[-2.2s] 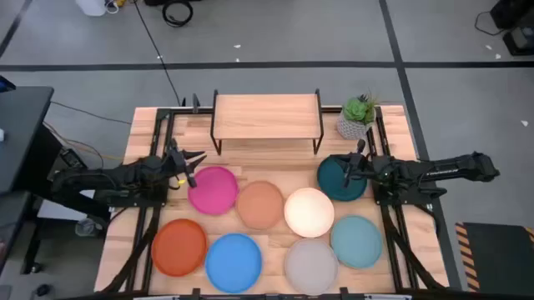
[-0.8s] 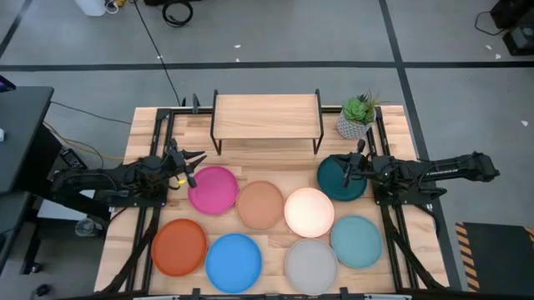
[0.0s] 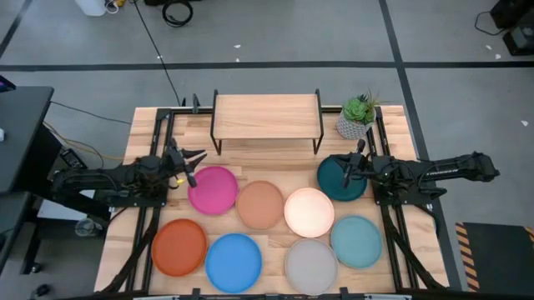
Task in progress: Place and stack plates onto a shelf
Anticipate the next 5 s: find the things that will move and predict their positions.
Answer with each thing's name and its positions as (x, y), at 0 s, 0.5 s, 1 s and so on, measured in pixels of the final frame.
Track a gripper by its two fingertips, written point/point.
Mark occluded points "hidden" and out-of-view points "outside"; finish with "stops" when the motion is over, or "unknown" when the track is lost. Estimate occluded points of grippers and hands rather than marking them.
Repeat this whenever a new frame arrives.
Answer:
robot's left gripper: (205, 150)/(207, 153) (201, 142)/(201, 143) (186, 129)/(185, 130) (171, 118)/(169, 118) (181, 120)/(181, 120) (191, 119)/(192, 120) (196, 114)/(198, 115) (198, 110)/(203, 113) stops
robot's right gripper: (330, 154)/(330, 154) (330, 153)/(330, 153) (343, 137)/(344, 137) (352, 121)/(352, 121) (339, 118)/(339, 118) (329, 158)/(329, 157) (341, 190)/(342, 179) (338, 200)/(338, 189) (339, 204)/(339, 193) (337, 203)/(338, 196) (341, 199)/(341, 198)

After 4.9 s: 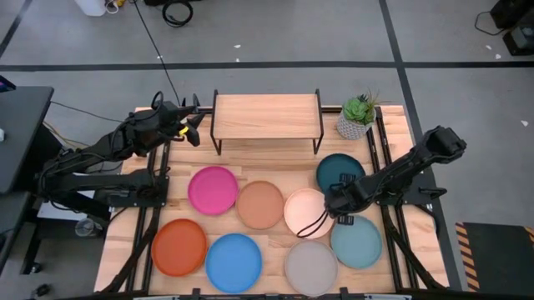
dark teal plate: (341, 177) (345, 173) (345, 174) (345, 174) (347, 171) (353, 154) (337, 131) (298, 111) stops
robot's left gripper: (197, 107)/(205, 113) (197, 107)/(205, 113) (197, 107)/(205, 113) (197, 108)/(205, 115) (197, 109)/(205, 115) (197, 109)/(205, 116) (197, 109)/(205, 115) (198, 110)/(206, 116) (206, 120)/(212, 127) (210, 127)/(214, 134) (215, 153)/(218, 161)
robot's right gripper: (339, 201)/(339, 199) (343, 189)/(344, 187) (337, 196)/(338, 193) (340, 204)/(342, 194) (343, 199)/(343, 196) (342, 187)/(342, 187) (328, 152)/(328, 151) (300, 136)/(300, 135) (303, 139)/(303, 135) (308, 134)/(308, 125) (310, 184)/(309, 177)

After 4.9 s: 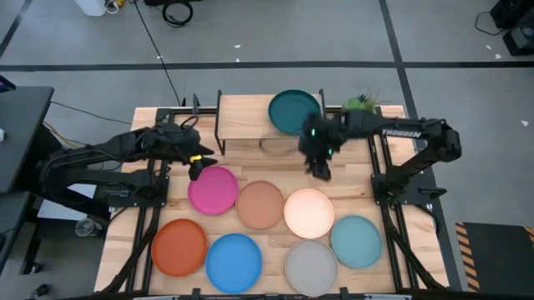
cream plate: (309, 212) (309, 212) (308, 210) (307, 206) (306, 202) (295, 182) (282, 157) (272, 138) (266, 126) (245, 111) (240, 108)
gray plate: (311, 268) (311, 268) (312, 276) (314, 286) (315, 296) stops
light teal plate: (356, 242) (356, 242) (359, 247) (361, 254) (364, 261) stops
robot's left gripper: (215, 153)/(218, 161) (213, 152)/(216, 160) (213, 150)/(216, 159) (212, 149)/(215, 158) (221, 148)/(223, 157) (243, 144)/(247, 150) (257, 140)/(263, 143) (257, 130)/(259, 129) (250, 116)/(252, 116) (226, 104)/(228, 104) (224, 103)/(226, 103)
robot's right gripper: (306, 173)/(305, 166) (322, 202)/(324, 196) (325, 202)/(328, 196) (329, 200)/(329, 200) (322, 183)/(322, 183) (298, 153)/(298, 153) (293, 130)/(293, 130) (291, 123)/(292, 122) (291, 98)/(297, 94) (303, 95)/(310, 88) (301, 96)/(308, 89)

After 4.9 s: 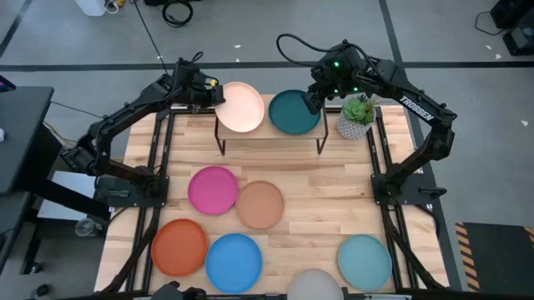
gray plate: (315, 298) (315, 298) (315, 298) (315, 298) (315, 298) (315, 298) (313, 262) (311, 238) (310, 236) (310, 235) (302, 210)
robot's left gripper: (223, 102)/(225, 101) (223, 100)/(230, 99) (223, 89)/(230, 93) (217, 93)/(221, 98) (214, 100)/(215, 102) (214, 101)/(215, 103) (214, 101)/(215, 103) (214, 101)/(215, 103) (214, 100)/(215, 103) (214, 102)/(215, 104) (219, 120)/(220, 124)
robot's right gripper: (301, 96)/(308, 89) (299, 110)/(303, 102) (297, 158)/(296, 148) (309, 220)/(307, 208) (318, 262)/(313, 251) (319, 289)/(314, 280) (317, 250)/(314, 243) (315, 215)/(315, 209) (317, 212)/(318, 207) (315, 210)/(315, 209) (312, 189)/(313, 189)

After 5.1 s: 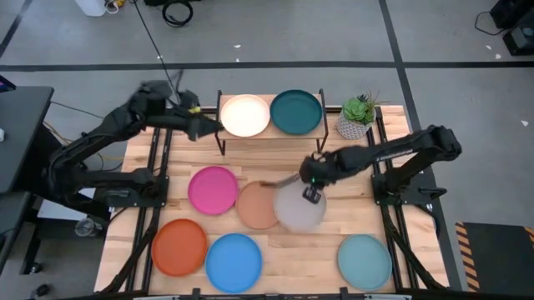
gray plate: (300, 204) (283, 145) (274, 126) (275, 117) (275, 110) (266, 103) (256, 104) (245, 106) (243, 109) (244, 113) (244, 114)
robot's left gripper: (222, 125)/(225, 129) (246, 127)/(250, 128) (251, 116)/(256, 117) (258, 116)/(262, 116) (258, 112)/(259, 111) (247, 100)/(248, 100) (225, 92)/(226, 92) (219, 103)/(221, 103) (228, 109)/(231, 109) (217, 100)/(226, 101) (235, 120)/(238, 128)
robot's right gripper: (310, 180)/(310, 180) (300, 125)/(300, 125) (292, 106)/(292, 106) (292, 99)/(292, 99) (290, 90)/(291, 89) (303, 75)/(311, 67) (313, 71)/(322, 63) (310, 70)/(319, 61) (306, 74)/(315, 66) (305, 75)/(314, 67) (301, 85)/(309, 75)

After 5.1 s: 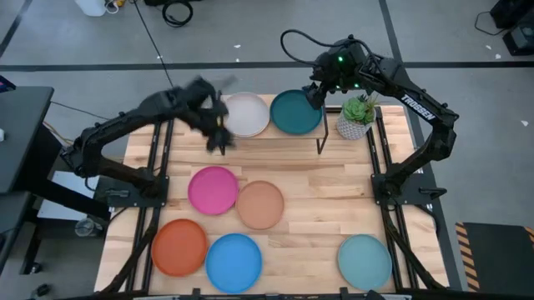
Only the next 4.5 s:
magenta plate: (213, 190) (213, 190) (213, 190) (213, 190) (213, 190) (214, 188) (224, 173) (244, 148) (284, 118) (296, 96)
robot's left gripper: (234, 141)/(235, 149) (209, 176)/(211, 182) (199, 171)/(205, 174) (196, 169)/(204, 172) (194, 175)/(200, 177) (196, 176)/(196, 177) (195, 167)/(195, 167) (225, 133)/(225, 134) (262, 103)/(262, 103) (274, 87)/(274, 87)
robot's right gripper: (303, 88)/(310, 79) (303, 89)/(310, 80) (301, 88)/(308, 79) (300, 88)/(307, 78) (300, 86)/(306, 77) (299, 85)/(306, 76) (298, 84)/(305, 75) (300, 82)/(308, 72) (320, 66)/(329, 57) (319, 67)/(329, 59)

